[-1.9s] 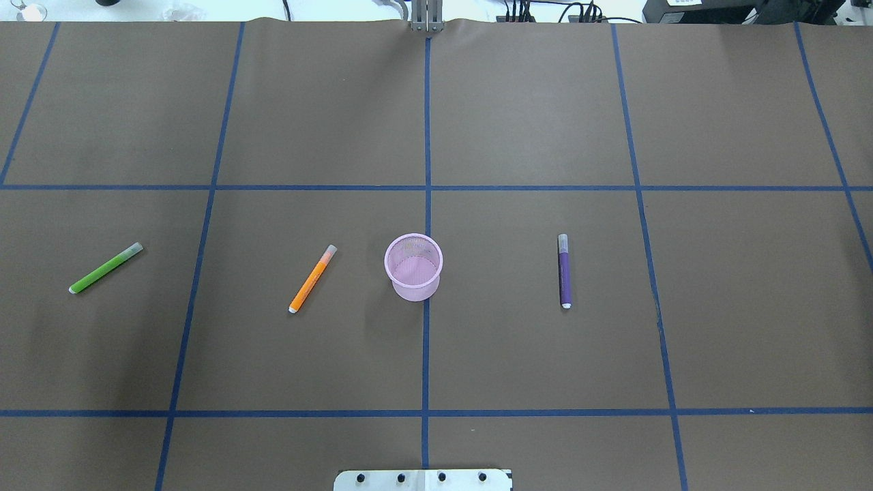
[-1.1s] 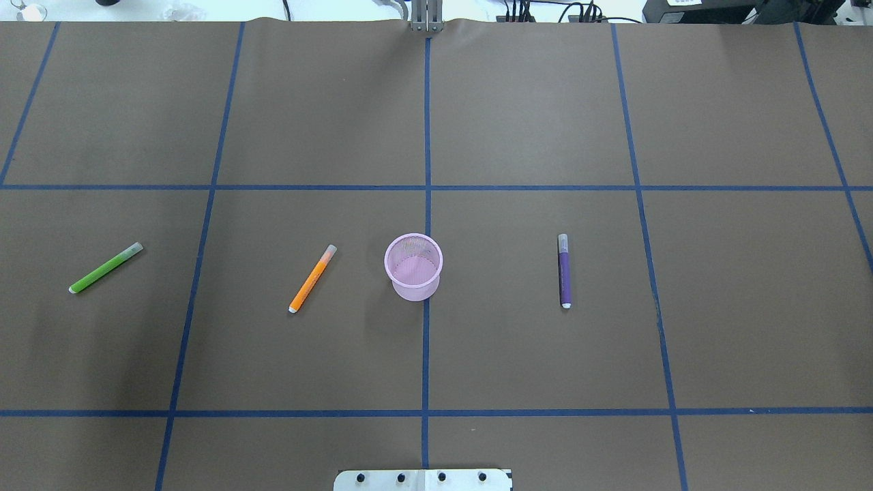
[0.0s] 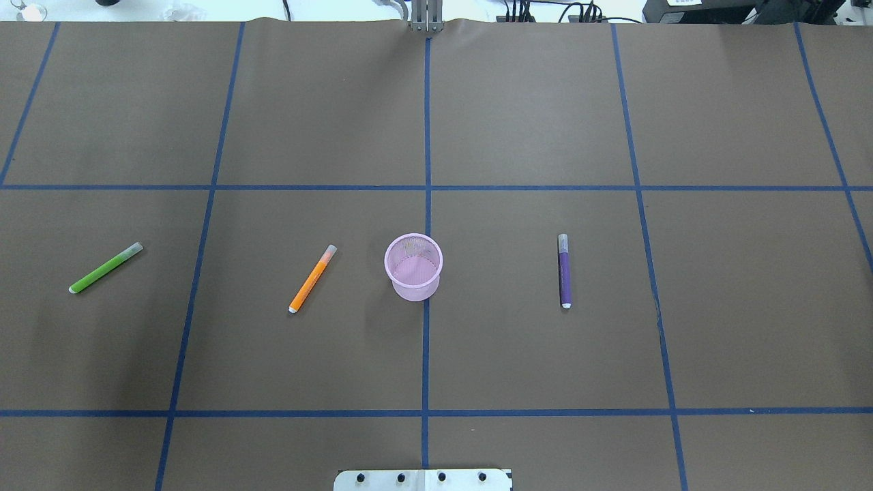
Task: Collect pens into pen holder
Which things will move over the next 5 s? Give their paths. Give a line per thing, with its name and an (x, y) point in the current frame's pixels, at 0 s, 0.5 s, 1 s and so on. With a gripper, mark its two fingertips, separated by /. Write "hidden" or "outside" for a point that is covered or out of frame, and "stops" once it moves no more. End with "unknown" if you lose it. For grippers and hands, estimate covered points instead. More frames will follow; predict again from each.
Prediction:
yellow pen: hidden hidden hidden hidden hidden hidden (810, 179) (724, 156) (601, 160) (507, 193) (459, 220)
robot's left gripper: outside outside outside outside outside outside (55, 170)/(96, 174) (182, 203)/(222, 218) (251, 229)/(293, 248) (258, 233)/(301, 252) (260, 235)/(304, 254)
robot's right gripper: outside outside outside outside outside outside (818, 166)/(828, 166) (722, 140)/(732, 141) (596, 140)/(606, 143) (495, 185)/(505, 188) (445, 202)/(455, 205)

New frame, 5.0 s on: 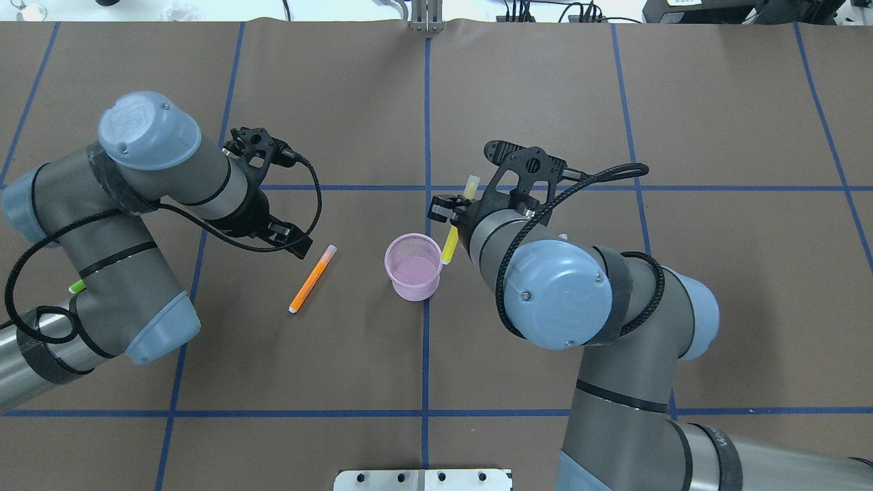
orange pen: (312, 280) (312, 280) (312, 280) (312, 280) (312, 280) (312, 280) (312, 280) (312, 280) (313, 278) (322, 259) (350, 234)
yellow pen: (460, 220) (427, 239) (414, 252) stops
robot's left gripper: (260, 235)/(304, 254) (262, 238)/(307, 258) (274, 256)/(318, 276) (289, 262)/(331, 282) (304, 257)/(340, 275) (306, 255)/(335, 271) (305, 257)/(333, 273) (317, 263)/(328, 270) (319, 264)/(326, 268) (327, 247)/(335, 251) (352, 208)/(361, 212)
robot's right gripper: (445, 202)/(455, 205) (429, 205)/(439, 208) (428, 216)/(439, 219) (418, 212)/(469, 226) (484, 207)/(542, 219) (557, 199)/(615, 205) (595, 197)/(655, 198) (598, 196)/(657, 197) (600, 192)/(660, 194) (621, 174)/(681, 179) (672, 162)/(732, 164)

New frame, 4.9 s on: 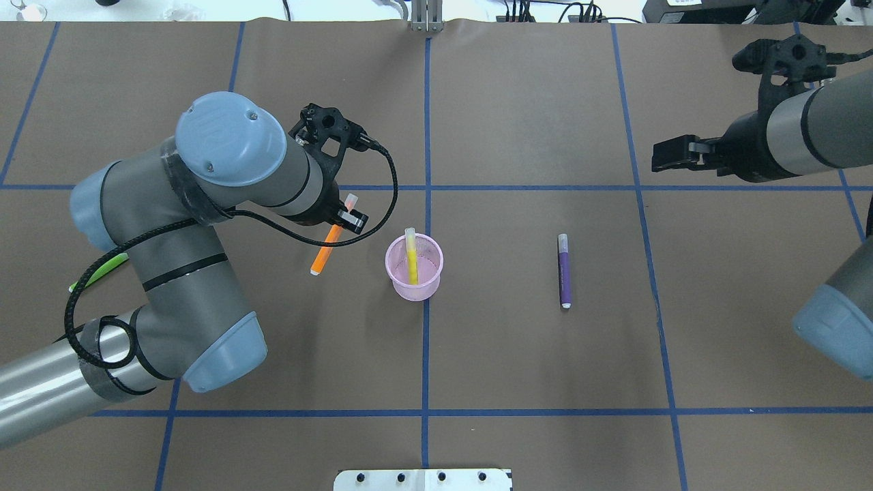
orange pen: (334, 235) (390, 232) hidden hidden hidden hidden (420, 258) stops
robot's left gripper: (340, 217)/(348, 221) (392, 196)/(401, 200) (425, 226)/(434, 232) (426, 217)/(435, 222) (423, 216)/(432, 221) (415, 204)/(450, 223) (398, 198)/(438, 212) (325, 182)/(366, 190) (290, 169)/(334, 175) stops
robot's right gripper: (657, 165)/(717, 168) (687, 156)/(747, 159) (681, 156)/(739, 159) (680, 158)/(737, 161) (673, 166)/(729, 170) (616, 199)/(667, 201) (550, 238)/(600, 245) (543, 248)/(590, 255) (546, 251)/(587, 258) (543, 259)/(577, 265) (551, 262)/(564, 264)

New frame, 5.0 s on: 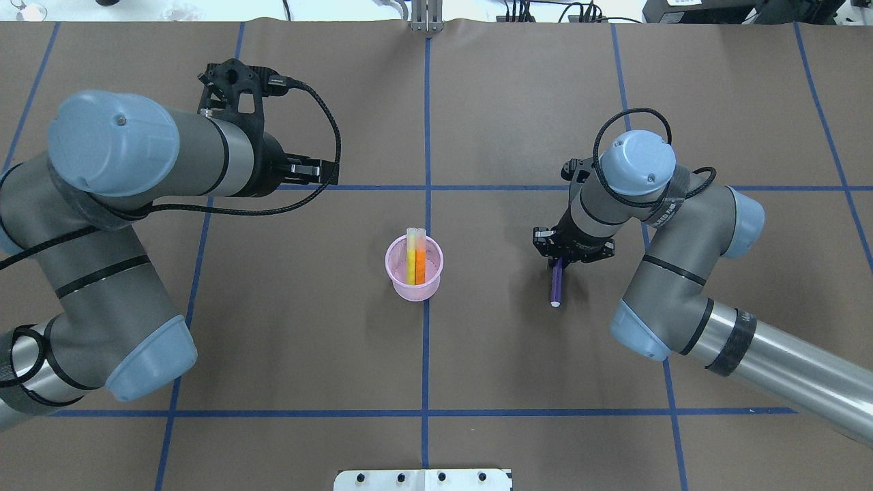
purple pen: (558, 270) (551, 261) (528, 230) (482, 204) (453, 219) hidden hidden hidden hidden hidden (428, 259)
robot's left gripper: (289, 169)/(333, 175) (283, 167)/(327, 172) (196, 156)/(237, 172) (139, 156)/(178, 178) (132, 160)/(171, 182) (132, 160)/(172, 182) (131, 160)/(172, 182) (130, 161)/(170, 184) (128, 161)/(167, 187) (116, 169)/(150, 198) (96, 203)/(124, 234)
robot's right gripper: (551, 262)/(564, 264) (548, 257)/(557, 258) (527, 216)/(536, 218) (479, 187)/(488, 191) (454, 202)/(463, 207) (452, 229)/(461, 235) (448, 226)/(455, 234) (444, 232)/(451, 239) (436, 228)/(455, 246) (431, 214)/(471, 250) (505, 204)/(557, 234)

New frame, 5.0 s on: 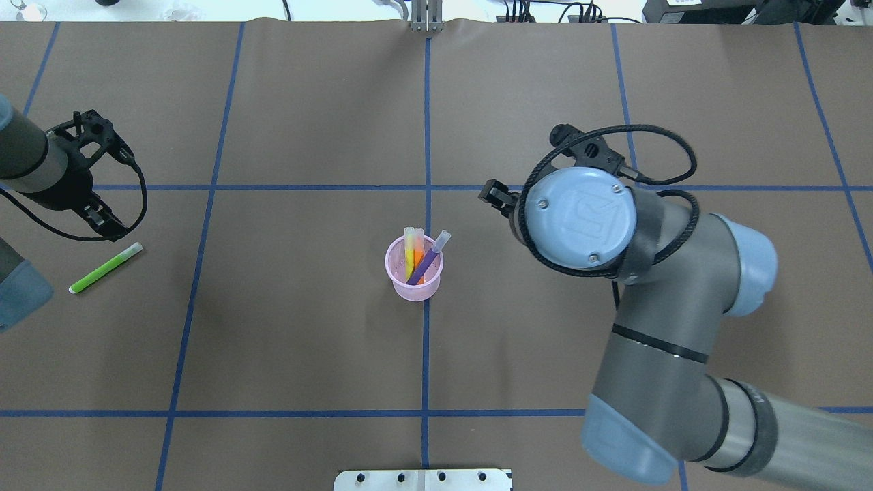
green pen: (106, 267) (106, 267) (106, 267) (106, 267) (106, 267) (106, 268) (150, 259) (224, 242) (297, 226) (368, 223) (407, 230)
robot's left gripper: (96, 203)/(124, 234) (89, 228)/(116, 256) (91, 227)/(120, 260) (99, 226)/(126, 259) (107, 239)/(130, 269) (117, 253)/(126, 264) (131, 257)/(136, 263) (202, 215)/(207, 221) (305, 206)/(311, 213) (384, 202)/(392, 209) (423, 223)/(431, 229)
robot's right gripper: (505, 204)/(557, 234) (586, 195)/(646, 212) (668, 178)/(732, 188) (691, 176)/(755, 185) (691, 178)/(755, 187) (691, 177)/(755, 187) (695, 172)/(759, 183) (709, 156)/(774, 168) (714, 152)/(779, 165) (720, 148)/(785, 161) (722, 148)/(787, 161)

